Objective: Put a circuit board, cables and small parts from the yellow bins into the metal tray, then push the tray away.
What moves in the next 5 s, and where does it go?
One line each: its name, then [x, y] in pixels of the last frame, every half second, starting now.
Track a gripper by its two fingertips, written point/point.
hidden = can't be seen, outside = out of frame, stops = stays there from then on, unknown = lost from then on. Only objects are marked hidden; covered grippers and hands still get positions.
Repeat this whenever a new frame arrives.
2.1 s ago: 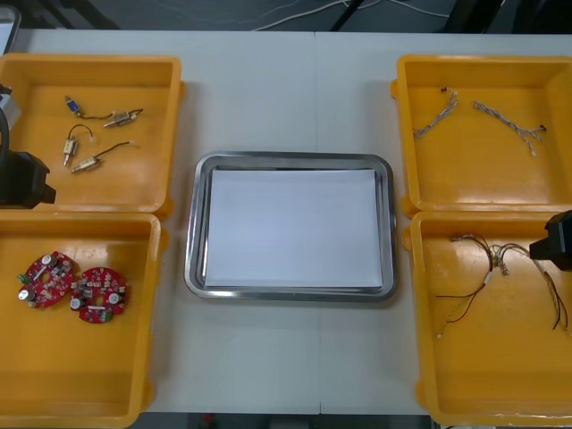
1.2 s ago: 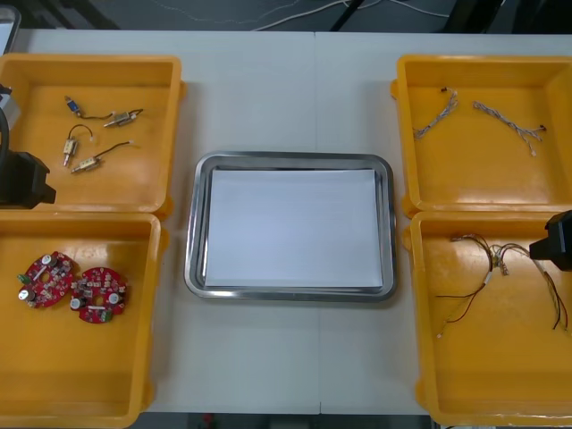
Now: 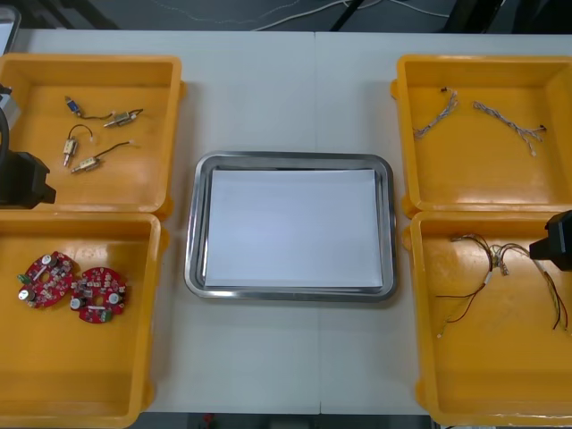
robot's left gripper: [51, 198]/[16, 198] [51, 198]/[16, 198] [51, 198]/[16, 198] [51, 198]/[16, 198] [53, 199]/[18, 200] [53, 202]/[18, 202] [28, 240]/outside outside outside outside [8, 260]/outside
robot's right gripper: [532, 255]/[567, 258] [532, 255]/[567, 258] [532, 255]/[567, 258] [532, 255]/[567, 258] [530, 260]/[566, 264] [528, 259]/[564, 273] [494, 259]/[523, 280] [483, 268]/[507, 291] [472, 275]/[495, 297] [466, 277]/[488, 299] [467, 273]/[488, 295]

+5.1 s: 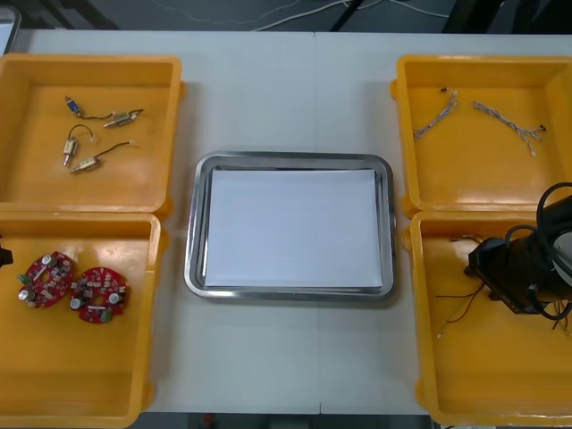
red round circuit board: [47, 280] [47, 280] [47, 280] [47, 280] [47, 280] [47, 280] [47, 280] [47, 280] [44, 286] [41, 291] [42, 290]
multicoloured wire harness: [476, 280] [476, 280] [472, 274] [483, 272] [493, 269] [505, 259] [516, 248] [527, 238] [537, 239] [547, 240] [540, 236]
multicoloured wire harness: [537, 275] [537, 275] [537, 275] [535, 276] [534, 276] [525, 260] [516, 244] [507, 228] [492, 238] [478, 248] [478, 248]
robot's left gripper: [8, 258]/outside [11, 253]/outside [18, 264]/outside [31, 271]/[1, 286] [31, 268]/[2, 284] [23, 264]/outside [23, 270]/outside [23, 267]/outside [29, 271]/[3, 292] [20, 284]/[17, 286] [22, 283]/[20, 285]
robot's right gripper: [467, 273]/[489, 295] [471, 278]/[482, 289] [476, 277]/[477, 277] [487, 273]/[488, 274] [506, 269]/[506, 269] [522, 263]/[523, 263] [531, 244]/[532, 245] [538, 232]/[539, 233] [546, 221]/[547, 222] [565, 239]/[566, 239] [562, 239]/[563, 239]

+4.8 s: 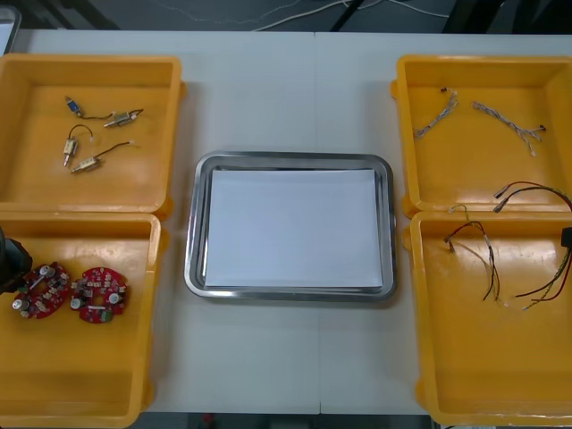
red round circuit board: [42, 290] [43, 290] [15, 262] [47, 242] [106, 235] [151, 233] [176, 234] [200, 236] [222, 240] [234, 245] [238, 247]
multicoloured wire harness: [546, 241] [532, 229] [517, 223] [509, 218] stops
robot's left gripper: [19, 284]/[17, 285] [21, 282]/[19, 283] outside [29, 225]/[27, 226] [96, 208]/[94, 209] [137, 211]/[135, 212] [170, 218]/[167, 219] [189, 220]/[187, 220] [211, 217]/[209, 217] [222, 222]/[220, 223] [224, 226]/[222, 226]
robot's right gripper: [564, 241]/[565, 241] [547, 226]/[549, 226] [533, 217]/[534, 217] [521, 210]/[522, 210] stops

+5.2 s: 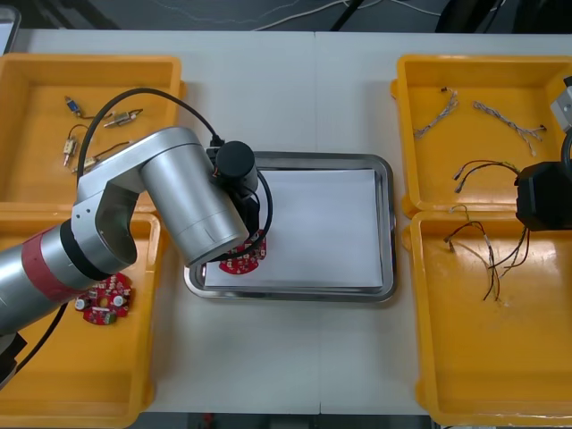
multicoloured wire harness: [506, 216] [506, 216] [506, 216] [506, 216] [502, 220] [479, 240] [450, 255] [425, 253] [380, 249] [341, 252] [325, 256]
robot's left gripper: [227, 226]/[225, 226] [226, 226]/[223, 226] [238, 224]/[209, 225] [237, 220]/[206, 223] [199, 194]/[167, 201] [150, 164]/[116, 166] [114, 139]/[81, 143] [93, 128]/[61, 133] [68, 128]/[37, 135] [68, 135]/[37, 142] [68, 141]/[37, 134]
robot's right gripper: [521, 209]/[522, 209] [521, 209]/[522, 209] [521, 209]/[522, 209] [521, 209]/[522, 209] [521, 209]/[522, 209] [495, 243]/[496, 243] [461, 252]/[461, 251] [439, 243]/[439, 242] [380, 236]/[380, 236] [338, 242]/[338, 241] [317, 252]/[317, 251]

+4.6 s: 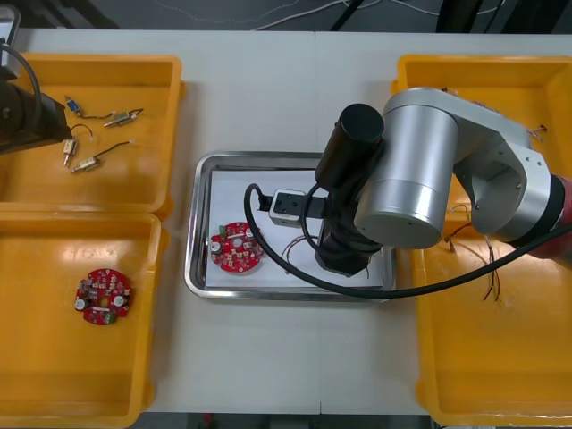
multicoloured wire harness: [336, 253] [323, 256] stops
robot's left gripper: [68, 135]/[37, 142] [68, 142]/[38, 134] [73, 163]/[50, 148] [75, 155]/[54, 140] [86, 162]/[70, 143] [92, 167]/[76, 148] [97, 173]/[81, 154] [96, 171]/[80, 152] [94, 172]/[82, 158] [92, 169]/[88, 164] [86, 163]/[82, 157]
robot's right gripper: [331, 245]/[331, 244] [315, 253]/[315, 252] [313, 263]/[317, 241] [316, 267]/[320, 238] [335, 248]/[349, 219] [371, 220]/[396, 200] [412, 192]/[445, 186] [452, 178]/[488, 187] [486, 151]/[520, 168] [497, 147]/[530, 166] [525, 135]/[559, 147]

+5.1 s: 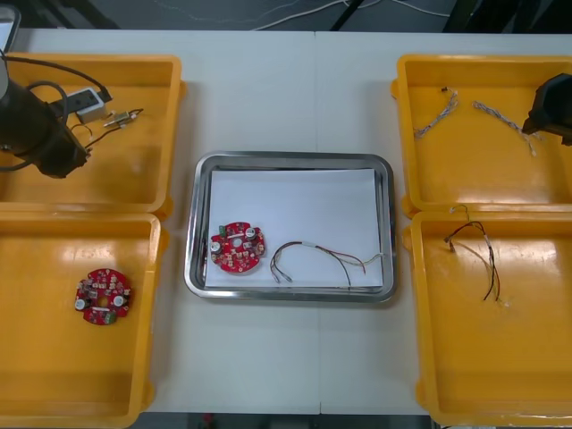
small metal solenoid with wire: [84, 150] [75, 148] [72, 140] [82, 130] [119, 143] [149, 152] hidden hidden hidden hidden hidden
robot's left gripper: [83, 162]/[79, 156] [72, 161]/[69, 155] [69, 156]/[64, 151] [83, 143]/[76, 139] [122, 160]/[113, 157] [154, 172]/[146, 171] [173, 175]/[164, 173] [193, 183]/[184, 183] [211, 199]/[203, 198] [220, 197]/[213, 197] [225, 199]/[217, 198]
robot's right gripper: [526, 131]/[560, 142] [541, 102]/outside [551, 92]/outside [555, 91]/outside [540, 110]/[567, 120] [524, 134]/[550, 143] [520, 146]/[545, 156] [518, 144]/[541, 153] [512, 145]/[533, 154] [519, 149]/[521, 150] [522, 155]/[522, 155]

